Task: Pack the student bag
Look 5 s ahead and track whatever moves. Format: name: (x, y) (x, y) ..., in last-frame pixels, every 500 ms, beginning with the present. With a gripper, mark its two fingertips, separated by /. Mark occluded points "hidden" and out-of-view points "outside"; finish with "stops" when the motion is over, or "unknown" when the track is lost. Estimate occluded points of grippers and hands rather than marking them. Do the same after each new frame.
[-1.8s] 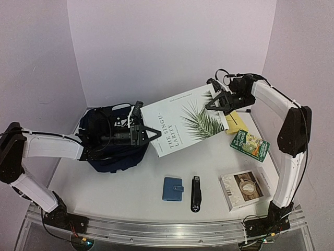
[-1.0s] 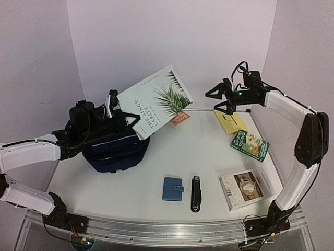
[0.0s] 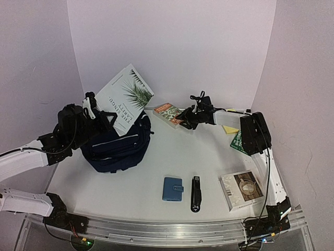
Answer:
white book with palm leaf cover: (124, 100) (123, 101) (122, 102) (122, 102) (122, 102) (121, 103) (120, 105) (118, 107) (116, 108) (113, 108) (109, 109)
orange Treehouse paperback: (172, 115) (171, 115) (171, 115) (171, 115) (171, 115) (176, 119) (186, 125) (195, 132) (202, 136) (203, 136) (205, 136)
robot's left gripper: (115, 116)/(116, 115) (114, 116)/(115, 115) (113, 118)/(115, 117) (112, 118)/(113, 118) (112, 119)/(113, 118) (112, 119)/(113, 118) (112, 119)/(113, 119) (109, 124)/(110, 123) (107, 123)/(108, 123) (103, 124)/(104, 123) (100, 126)/(102, 125)
robot's right gripper: (177, 118)/(181, 124) (173, 120)/(182, 122) (172, 125)/(180, 119) (175, 126)/(180, 123) (177, 123)/(177, 123) (180, 124)/(180, 124) (199, 133)/(199, 133) (203, 138)/(209, 133) (179, 130)/(190, 122) (189, 134)/(198, 125) (170, 112)/(182, 112)

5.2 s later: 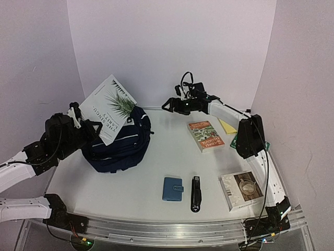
white book with palm leaf cover: (108, 109) (108, 111) (108, 112) (108, 111) (108, 115) (104, 122) (98, 131) (93, 138) (89, 143) (92, 138) (98, 129)
navy blue backpack: (115, 139) (115, 139) (116, 139) (120, 138) (146, 137) (146, 138) (144, 139) (146, 138) (149, 137) (152, 135) (155, 133)
robot's left gripper: (100, 125)/(101, 124) (100, 127)/(101, 126) (100, 127)/(101, 126) (99, 126)/(101, 126) (100, 130)/(101, 129) (97, 135)/(98, 134) (90, 143)/(91, 142) (83, 148)/(84, 147) (78, 153)/(79, 152) (98, 145)/(100, 144) (100, 139)/(101, 138)
robot's right gripper: (163, 109)/(174, 111) (154, 123)/(163, 127) (145, 127)/(152, 130) (153, 127)/(154, 127) (184, 125)/(186, 128) (168, 137)/(180, 132) (141, 153)/(144, 141) (137, 164)/(139, 157) (148, 157)/(148, 157) (152, 156)/(152, 156) (150, 140)/(150, 139)

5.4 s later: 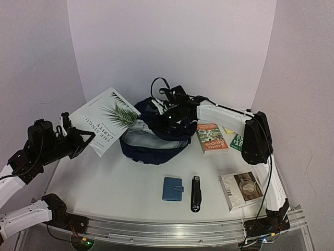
white book with palm leaf cover: (104, 121) (120, 137) (128, 143) (132, 135) (140, 132) (142, 130) (143, 128) (145, 126) (146, 125) hidden hidden
navy blue backpack: (158, 131) (162, 129) (161, 129) (156, 132) (148, 138) (147, 135) (148, 131) (148, 127) stops
robot's left gripper: (94, 136)/(94, 135) (104, 153)/(105, 153) (115, 153)/(116, 151) (127, 145)/(127, 144) (135, 143)/(136, 142) (134, 138)/(134, 132) (133, 140)/(138, 124) (121, 149)/(131, 132) (113, 152)/(126, 138) (138, 153)/(154, 149) (166, 161)/(183, 164)
robot's right gripper: (151, 127)/(152, 126) (155, 108)/(155, 108) (151, 107)/(152, 107) (143, 110)/(144, 110) (132, 117)/(132, 117) (134, 119)/(135, 119) (139, 115)/(139, 115) (142, 114)/(143, 114) (145, 132)/(149, 128) (182, 114)/(194, 107) (248, 162)/(260, 158)

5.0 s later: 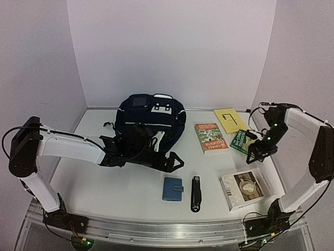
white book with coffee cup cover: (247, 189) (247, 189) (243, 189) (242, 188) (242, 187) (239, 181) (232, 170) (226, 160) (224, 152) (218, 145) (210, 138)
robot's left gripper: (166, 161)/(183, 164) (167, 162)/(184, 166) (181, 164)/(195, 168) (218, 181)/(228, 185) (217, 188)/(227, 191) (215, 182)/(222, 184) (206, 167)/(213, 168) (197, 161)/(209, 162) (192, 159)/(207, 162) (184, 153)/(201, 161) (183, 153)/(195, 149)
robot's right gripper: (248, 162)/(260, 158) (262, 181)/(272, 179) (254, 182)/(261, 183) (253, 181)/(260, 182) (253, 180)/(260, 181) (253, 172)/(258, 172) (249, 161)/(251, 161) (249, 152)/(249, 152) (247, 144)/(247, 144) (245, 141)/(245, 141) (235, 130)/(236, 131)

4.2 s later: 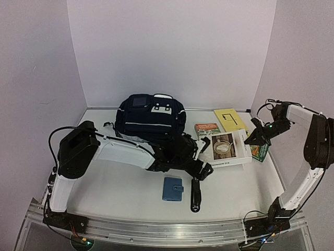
white book with coffee cup cover: (223, 149) (215, 143) (208, 136) (198, 136) (184, 134) (126, 102) (97, 121) (91, 131) (100, 140) (117, 150) (128, 145)
robot's left gripper: (195, 161)/(211, 171) (180, 144)/(196, 147) (184, 149)/(194, 143) (183, 148)/(185, 144) (169, 147)/(171, 143) (116, 120)/(118, 115) (91, 137)/(94, 131) (87, 148)/(90, 141) (91, 156)/(94, 150) (109, 168)/(112, 163) (122, 158)/(124, 153)
robot's right gripper: (246, 143)/(246, 143) (243, 137)/(243, 137) (232, 129)/(232, 129) (225, 127)/(225, 127) (205, 112)/(212, 117) (170, 114)/(182, 108) (142, 143)/(149, 130) (144, 140)/(148, 133) (146, 134)/(146, 134) (143, 113)/(143, 113) (143, 107)/(143, 107)

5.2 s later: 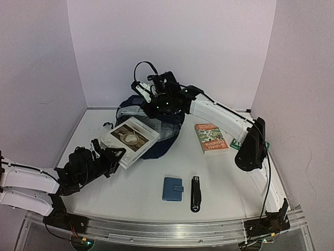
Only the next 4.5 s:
white book with palm leaf cover: (146, 125) (144, 130) (143, 134) stops
navy blue backpack: (149, 125) (149, 130) (149, 135) stops
white book with coffee cup cover: (129, 142) (133, 134) (137, 126) (138, 125) (135, 134) (136, 133) (139, 129) (140, 129) hidden hidden
robot's left gripper: (122, 156)/(124, 150) (131, 143)/(132, 136) (140, 136)/(141, 129) (140, 135)/(142, 124) (137, 149)/(142, 135) (136, 152)/(139, 144) (141, 143)/(143, 133) (132, 157)/(138, 144) (115, 155)/(124, 143) (109, 152)/(121, 141)
robot's right gripper: (142, 107)/(142, 107) (137, 107)/(137, 107) (134, 115)/(134, 115) (138, 115)/(138, 115) (139, 114)/(139, 114) (139, 115)/(139, 115) (140, 121)/(140, 121) (140, 121)/(140, 121) (145, 144)/(153, 136) (195, 128)/(209, 122)

